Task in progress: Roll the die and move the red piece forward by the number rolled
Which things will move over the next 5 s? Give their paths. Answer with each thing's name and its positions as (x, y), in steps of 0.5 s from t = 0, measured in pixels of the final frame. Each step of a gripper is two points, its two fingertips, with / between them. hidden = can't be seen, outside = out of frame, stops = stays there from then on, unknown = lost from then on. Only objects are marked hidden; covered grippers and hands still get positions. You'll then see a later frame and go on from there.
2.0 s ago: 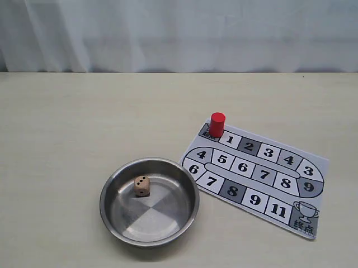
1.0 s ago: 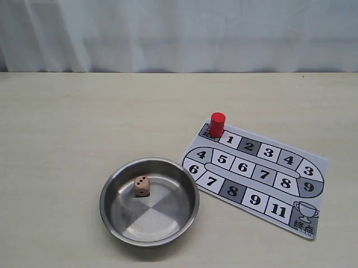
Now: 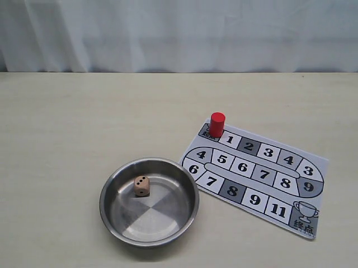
robot's right gripper: outside (273, 112)/(300, 98) (187, 134)/(210, 114) (149, 168)/(172, 152) (134, 180)/(157, 166) (132, 180)/(154, 167) (132, 186)/(155, 174) (132, 188)/(155, 177) (133, 189)/(156, 178) (133, 186)/(153, 177) (195, 149)/(214, 140)

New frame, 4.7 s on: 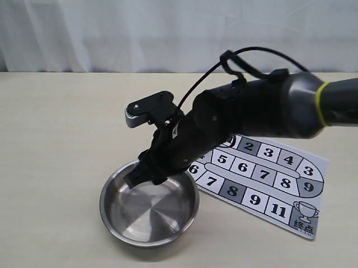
wooden die: hidden hidden hidden (307, 156) (284, 195) (260, 234) (246, 257) stops
robot's right gripper: (142, 176)/(161, 164) (245, 139)/(264, 131) (336, 145)/outside (283, 142)/(309, 142) (301, 144)/(334, 143) (322, 151)/(325, 150) (306, 145)/(308, 145) (275, 187)/(276, 186) outside (274, 265)/(274, 262) outside

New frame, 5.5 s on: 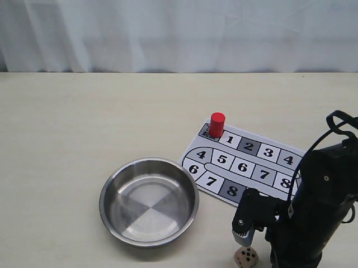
red cylindrical game piece: (217, 125) (217, 125) (217, 125) (217, 125) (217, 125) (217, 125) (219, 122) (227, 122) (232, 127) (231, 128) (244, 128)
robot's right gripper: outside (266, 214)/(267, 212) (244, 130)/(256, 124) (213, 114)/(235, 106) (204, 116)/(225, 109) (205, 122)/(226, 115) (209, 122)/(223, 118) (214, 117)/(229, 112) (221, 119)/(236, 115) (220, 127)/(235, 123) (236, 118)/(252, 115)

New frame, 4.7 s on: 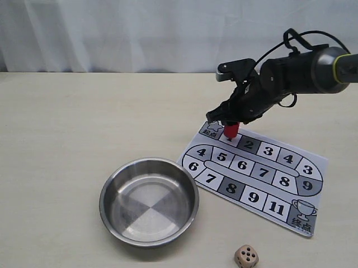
red cylindrical game piece: (232, 126) (251, 130) (253, 137) (266, 128) (271, 139) (274, 137) (285, 143) (291, 152) (291, 155) (311, 150) (312, 161)
robot's right gripper: (222, 121)/(237, 117) (240, 125)/(256, 122) (242, 131)/(258, 127) (249, 116)/(266, 112) (260, 131)/(277, 128) (261, 135)/(278, 133) (283, 123)/(301, 122) (279, 146)/(297, 145) (281, 147)/(299, 146) (304, 133)/(324, 133) (301, 152)/(321, 152)

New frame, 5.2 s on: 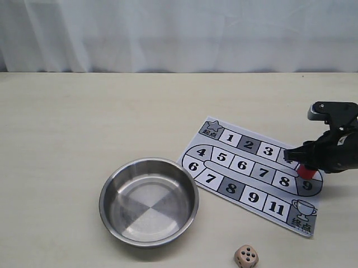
robot's right gripper: (300, 158)/(319, 158) (299, 154)/(318, 154) (299, 153)/(318, 152) (296, 155)/(322, 153) (301, 129)/(329, 128) (314, 122)/(327, 122) (337, 113)/(339, 113) (335, 127)/(337, 128) (323, 133)/(326, 133) (333, 134)/(336, 134) (357, 102)/outside

